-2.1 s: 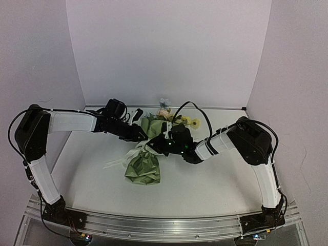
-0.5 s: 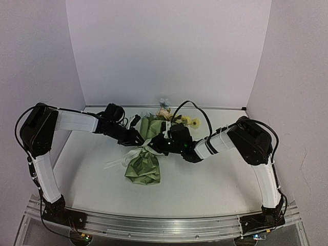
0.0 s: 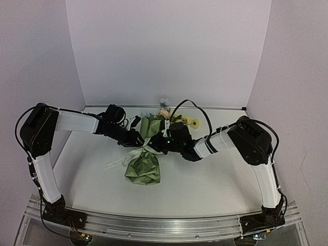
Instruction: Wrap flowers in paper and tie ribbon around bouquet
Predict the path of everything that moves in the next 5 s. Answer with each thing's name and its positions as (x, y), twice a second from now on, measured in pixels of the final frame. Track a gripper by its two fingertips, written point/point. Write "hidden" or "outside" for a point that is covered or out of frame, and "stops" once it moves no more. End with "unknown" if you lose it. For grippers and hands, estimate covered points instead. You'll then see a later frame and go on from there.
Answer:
left gripper: (145, 141)/(142, 146) (144, 140)/(141, 143) (143, 140)/(139, 143) (142, 139)/(139, 141) (141, 137)/(139, 140) (141, 137)/(140, 139) (143, 138)/(142, 141) (145, 139)/(143, 142) (143, 140)/(141, 143) (141, 140)/(139, 143) (141, 141)/(138, 144)
right gripper: (147, 143)/(148, 145) (145, 146)/(144, 147) (144, 145)/(144, 146) (145, 142)/(145, 144) (146, 140)/(146, 142) (147, 141)/(147, 144) (143, 151)/(144, 153) (139, 159)/(142, 162) (136, 159)/(139, 161) (134, 160)/(136, 163) (138, 159)/(140, 162)

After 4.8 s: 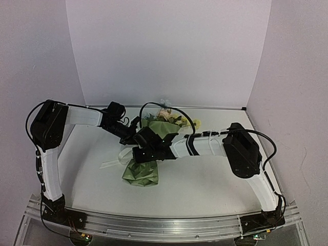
cream ribbon: (135, 154) (138, 154) (143, 153) (149, 153) (152, 155) (153, 156) (152, 156) (152, 155) (152, 152) (153, 153) (154, 154)
left gripper: (140, 140)/(138, 143) (141, 142)/(138, 144) (140, 142)/(138, 144) (138, 141)/(137, 142) (142, 144)/(141, 146) (144, 146)/(143, 148) (143, 146)/(142, 147) (141, 145)/(140, 146) (136, 143)/(135, 144) (132, 145)/(131, 146) (127, 147)/(127, 149)
right gripper: (134, 160)/(137, 163) (144, 157)/(146, 159) (154, 154)/(156, 156) (162, 157)/(163, 159) (165, 159)/(167, 161) (164, 162)/(167, 164) (153, 167)/(157, 170) (151, 167)/(154, 170) (163, 161)/(165, 163) (169, 157)/(170, 159) (174, 153)/(175, 155)

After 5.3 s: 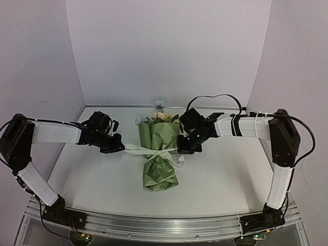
left gripper: (125, 148)/(125, 150) (121, 148)/(121, 150) (117, 148)/(116, 150) (113, 149)/(113, 151) (111, 149)/(111, 151) (110, 149)/(109, 151) (109, 150)/(109, 152) (109, 151)/(108, 152) (108, 151)/(108, 153) (109, 145)/(108, 147) (110, 130)/(109, 132)
right gripper: (177, 151)/(178, 153) (179, 154)/(180, 156) (180, 157)/(181, 159) (181, 159)/(182, 162) (181, 160)/(182, 162) (183, 158)/(184, 160) (183, 159)/(184, 161) (184, 158)/(185, 160) (184, 157)/(185, 159) (187, 152)/(188, 154) (194, 141)/(196, 143)

